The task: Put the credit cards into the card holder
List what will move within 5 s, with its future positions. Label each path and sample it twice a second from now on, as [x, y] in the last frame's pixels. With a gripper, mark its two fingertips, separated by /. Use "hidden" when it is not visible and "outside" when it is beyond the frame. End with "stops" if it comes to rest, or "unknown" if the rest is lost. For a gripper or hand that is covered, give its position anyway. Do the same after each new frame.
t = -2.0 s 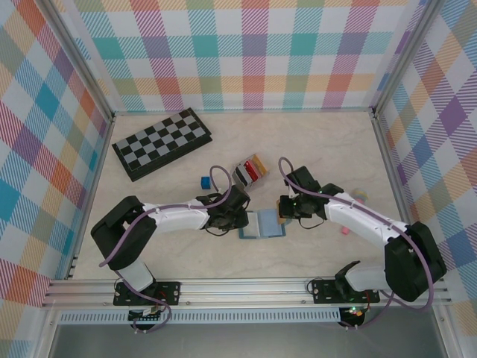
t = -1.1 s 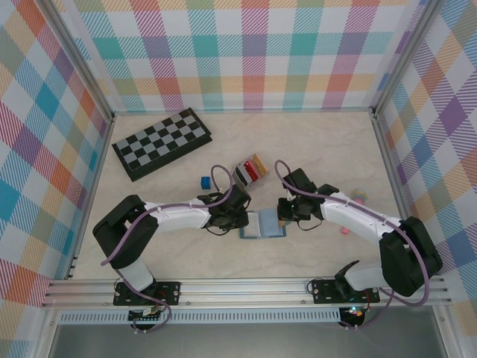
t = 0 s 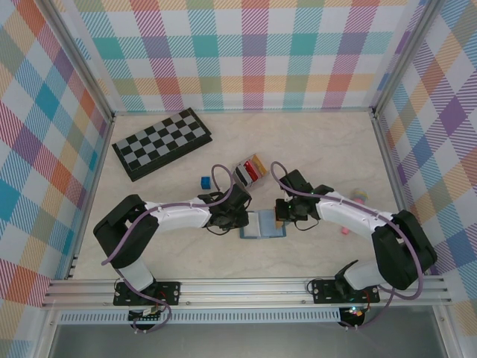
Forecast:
gold credit card: [279, 216] [274, 216] [264, 215] [257, 219] [259, 220] [261, 222] [259, 222] [257, 222] [255, 222] [254, 222] [249, 222]
robot's left gripper: [239, 221]/[243, 220] [239, 221]/[243, 220] [239, 221]/[243, 220] [228, 218]/[240, 215] [233, 223]/[239, 221] stops
robot's right gripper: [278, 215]/[280, 215] [273, 214]/[274, 214] [264, 215]/[265, 215] [258, 218]/[259, 218] [259, 217]/[261, 218] [261, 220]/[263, 220] [260, 221]/[261, 221] [258, 223]/[259, 224] [254, 222]/[256, 223] [259, 222]/[261, 223] [253, 222]/[255, 222]

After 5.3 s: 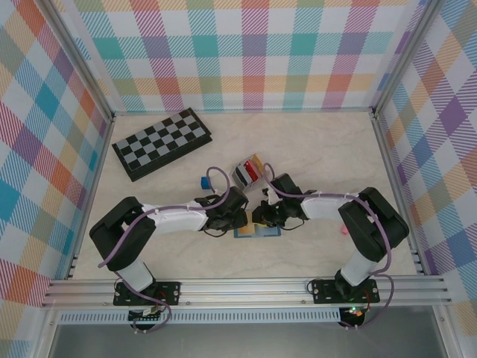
robot's left gripper: [233, 222]/[242, 219] [233, 221]/[239, 220] [226, 208]/[234, 205] [214, 191]/[224, 184] [227, 186]/[237, 177] [231, 186]/[239, 177] stops
robot's right gripper: [251, 222]/[254, 223] [264, 221]/[268, 222] [255, 185]/[264, 184] [251, 173]/[259, 171] [251, 174]/[258, 172] [251, 174]/[258, 172] [251, 172]/[258, 169] [251, 171]/[259, 168] [254, 170]/[259, 166] [255, 168]/[256, 167] [255, 167]/[255, 167]

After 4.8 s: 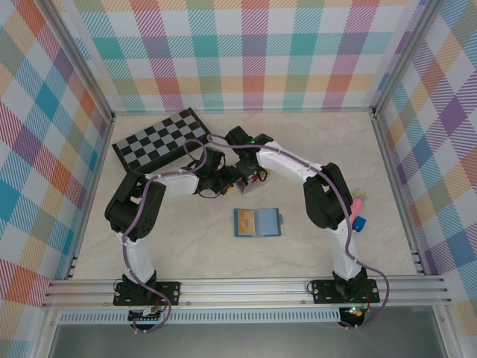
red credit card: [253, 169] [253, 169] [253, 169] [252, 169] [252, 168] [254, 169] [258, 171] [261, 172] [257, 173] [254, 181] [249, 205]
robot's left gripper: [232, 185]/[239, 178] [232, 185]/[239, 178] [232, 185]/[239, 178] [232, 185]/[239, 178] [232, 185]/[239, 178] [230, 185]/[238, 178] [223, 183]/[235, 172] [243, 180]/[251, 170] [254, 176]/[256, 172] [251, 180]/[251, 180] [245, 212]/[245, 212]
robot's right gripper: [255, 167]/[255, 167] [255, 166]/[255, 166] [250, 169]/[250, 169] [249, 171]/[251, 170] [248, 173]/[250, 173] [253, 166]/[254, 165] [271, 168]/[271, 168] [264, 174]/[264, 174] [262, 174]/[262, 174] [266, 178]/[270, 182] [260, 211]/[265, 213]

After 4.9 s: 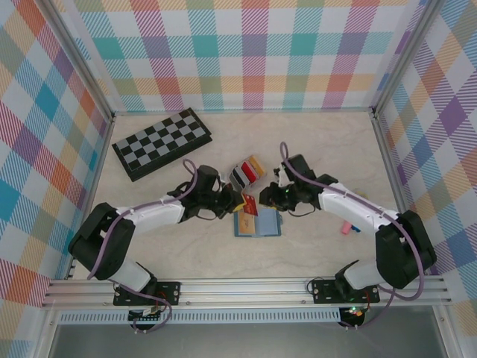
red credit card: [249, 204] [251, 210] [252, 215] [254, 220] [257, 221] [259, 221] [261, 221] [259, 219] [261, 219] [262, 221] [266, 221]
robot's left gripper: [245, 203]/[245, 203] [245, 218]/[245, 218] [248, 219]/[248, 219] [251, 220]/[251, 220] [254, 221]/[254, 221] [256, 222]/[256, 222] [257, 221]/[257, 221] [256, 219]/[256, 219] [257, 221]/[257, 221] [258, 221]/[258, 221] [264, 221]/[267, 219]
robot's right gripper: [260, 202]/[265, 204] [270, 219]/[274, 220] [272, 219]/[276, 220] [271, 218]/[275, 219] [275, 218]/[281, 219] stops

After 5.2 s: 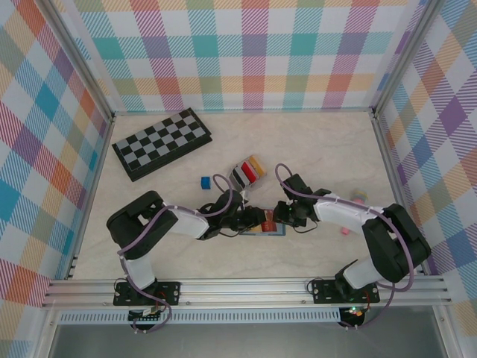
robot's left gripper: [262, 221]/[267, 219] [259, 222]/[263, 220] [258, 220]/[265, 219] [263, 217]/[270, 216] [264, 217]/[273, 216] [248, 219]/[261, 217] [208, 194]/[226, 183] [196, 197]/[213, 181] stops
robot's right gripper: [276, 218]/[283, 220] [280, 221]/[286, 222] [280, 220]/[285, 221] [281, 219]/[285, 221] [280, 219]/[285, 221] [276, 216]/[280, 217] [267, 186]/[280, 187] [236, 177]/[247, 172] [238, 180]/[247, 175] [239, 178]/[248, 172] [242, 176]/[246, 172]

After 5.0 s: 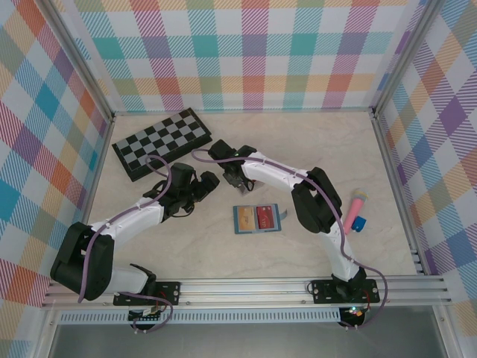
black credit card: [242, 177] [242, 177] [249, 171] [257, 163] [259, 160] [258, 161] [259, 163] [260, 164] [270, 185] [277, 210] [278, 213]
robot's left gripper: [197, 198]/[215, 182] [197, 198]/[215, 182] [198, 198]/[215, 182] [212, 187]/[225, 173] [243, 171]/[250, 159] [254, 161]/[255, 160] [257, 161]/[257, 161] [258, 161]/[258, 161] [237, 194]/[248, 186] [232, 215]/[244, 209] [232, 221]/[244, 215]
robot's right gripper: [242, 176]/[246, 172] [243, 175]/[245, 173] [242, 170]/[243, 169] [256, 157]/[256, 157] [264, 158]/[264, 159] [264, 160]/[265, 160] [265, 159]/[267, 162] [265, 160]/[265, 161] [271, 187]/[272, 188] [278, 211]/[279, 211] [279, 209]/[280, 209]

